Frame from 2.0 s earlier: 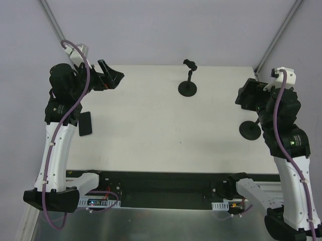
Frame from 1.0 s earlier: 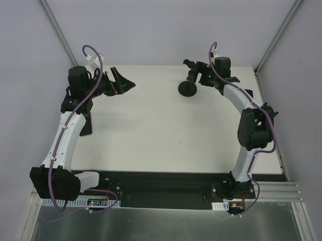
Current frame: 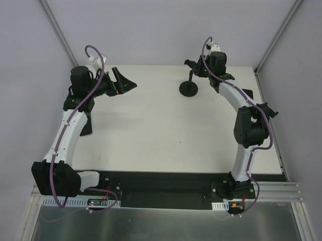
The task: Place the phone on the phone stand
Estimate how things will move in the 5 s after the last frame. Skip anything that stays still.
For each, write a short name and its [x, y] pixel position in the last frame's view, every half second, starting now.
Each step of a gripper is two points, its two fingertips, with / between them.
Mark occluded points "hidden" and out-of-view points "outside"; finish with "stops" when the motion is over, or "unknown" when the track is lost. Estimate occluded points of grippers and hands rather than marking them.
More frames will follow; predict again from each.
black round-base phone stand: [189, 79] [183, 87] [166, 102] [164, 104] stops
black smartphone: [85, 124] [85, 124] [85, 124] [85, 124] [85, 124] [85, 124] [87, 123] [90, 123] [100, 123] [105, 124] [108, 124]
robot's left gripper: [126, 86]/[136, 84] [124, 88]/[136, 85] [96, 113]/[110, 104] [80, 129]/[94, 118] [74, 127]/[89, 118] [77, 126]/[92, 119] [81, 124]/[95, 120] [84, 122]/[96, 120] [97, 123]/[109, 120] [100, 124]/[115, 123] [103, 124]/[114, 124]
robot's right gripper: [194, 69]/[196, 69] [188, 77]/[190, 76] [171, 90]/[173, 90] [166, 95]/[177, 89] [183, 88]/[194, 84] [181, 93]/[190, 87] [181, 93]/[189, 87] [180, 94]/[189, 88] stops

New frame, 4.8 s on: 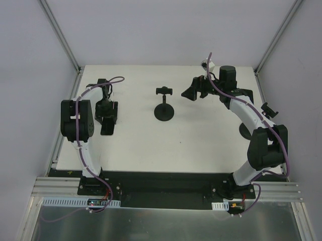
black smartphone: [108, 124] [107, 124] [110, 113] [111, 103] [110, 98] [112, 95] [122, 91] [129, 88] [130, 90] [127, 93] [124, 95]
robot's left gripper: [103, 124]/[114, 124] [103, 123]/[114, 123] [104, 109]/[115, 106] [103, 101]/[114, 98] [106, 99]/[115, 95] [110, 96]/[119, 93] [117, 90]/[126, 93] [124, 75]/[125, 78] [128, 79]/[128, 80] [127, 83]/[127, 83] [119, 84]/[119, 84]
robot's right gripper: [182, 94]/[191, 89] [184, 91]/[196, 88] [182, 87]/[197, 82] [134, 102]/[146, 90] [119, 110]/[127, 102] [120, 107]/[120, 107] [129, 105]/[130, 105] [136, 101]/[136, 100] [136, 103]/[136, 102] [135, 106]/[137, 98] [154, 90]/[165, 86]

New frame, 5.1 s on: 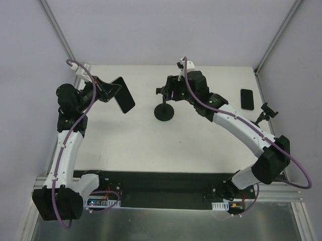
black round-base phone stand: [164, 104] [164, 104] [164, 104] [164, 104] [163, 103] [157, 108] [150, 119] [148, 121] [147, 122] [146, 120] [148, 118]
black smartphone: [123, 95] [126, 96] [128, 96] [130, 97] [132, 98] [143, 106] [155, 110] [157, 110] [156, 109] [150, 106] [150, 105]
robot's left gripper: [120, 84]/[121, 85] [124, 85]/[124, 85] [126, 85]/[127, 85] [128, 86]/[129, 86] [131, 88]/[132, 88] [143, 95]/[143, 96] [158, 103]/[158, 104] [161, 104]/[161, 105] [157, 101]/[157, 101] [152, 97]/[152, 97] [149, 96]/[150, 96]
robot's right gripper: [162, 91]/[172, 89] [169, 92]/[175, 92] [170, 95]/[173, 94] [169, 91]/[172, 90] [169, 90]/[171, 90] [163, 93]/[163, 93] [151, 103]/[151, 103] [153, 103]/[153, 103] [153, 104]/[153, 104] [154, 102]/[154, 102] [158, 104]/[158, 104]

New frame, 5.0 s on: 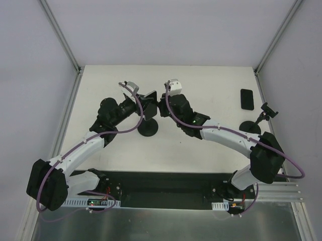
black round-base phone stand: [148, 118] [141, 111] [119, 105] [93, 92] [96, 85] [108, 81] [121, 72] [124, 69] stops
black smartphone: [150, 105] [142, 96] [116, 89] [87, 75] [89, 67] [103, 65] [119, 54] [121, 53] stops
robot's left gripper: [149, 96]/[150, 96] [142, 88]/[143, 88] [115, 80]/[115, 80] [84, 67]/[85, 67] [86, 58]/[87, 58] [102, 56]/[102, 56] [117, 46]/[118, 46] [116, 43]/[124, 43] [99, 63]/[115, 57] [130, 80]/[143, 77] [147, 92]/[158, 92]
robot's right gripper: [158, 104]/[158, 104] [152, 108]/[169, 102] [178, 99]/[193, 94] [178, 99]/[193, 94] [176, 100]/[190, 96] [176, 100]/[190, 96] [176, 100]/[190, 96] [176, 101]/[190, 96] [177, 100]/[191, 96] [195, 90]/[212, 92] [254, 109]/[264, 124]

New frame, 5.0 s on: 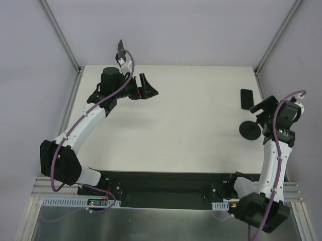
black round-base phone stand: [258, 122] [258, 122] [258, 122] [249, 121] [210, 126] [172, 132] [172, 132] [171, 129] [172, 127] stops
robot's left gripper: [146, 92]/[158, 92] [149, 95]/[160, 94] [152, 96]/[162, 95] [154, 98]/[163, 96] [140, 86]/[145, 84] [141, 86]/[144, 82] [141, 85]/[144, 81] [141, 86]/[144, 81] [141, 86]/[144, 82] [144, 89]/[146, 84] [147, 91]/[149, 85]
robot's right gripper: [252, 107]/[264, 122] [257, 112]/[265, 125] [260, 112]/[266, 118] [258, 114]/[261, 116] [192, 111]/[195, 108] [173, 131]/[176, 123] [177, 129]/[189, 118] [176, 126]/[189, 118] [179, 120]/[193, 112] [182, 114]/[198, 107] [173, 120]/[188, 117]

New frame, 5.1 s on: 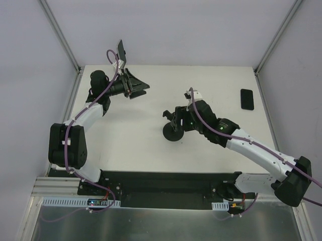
robot's left gripper: [147, 91]/[149, 85] [147, 92]/[150, 86] [148, 94]/[151, 88] [148, 95]/[151, 89] [149, 95]/[152, 89] [149, 95]/[152, 89] [150, 95]/[153, 88] [151, 96]/[154, 90] stops
robot's right gripper: [172, 122]/[184, 120] [174, 124]/[177, 123] [174, 124]/[177, 122] [177, 124]/[190, 114] [227, 89]/[243, 97] [246, 88]/[256, 100] [250, 86]/[259, 98] [247, 91]/[256, 102] [243, 94]/[254, 103] [237, 99]/[250, 104] [238, 100]/[248, 104]

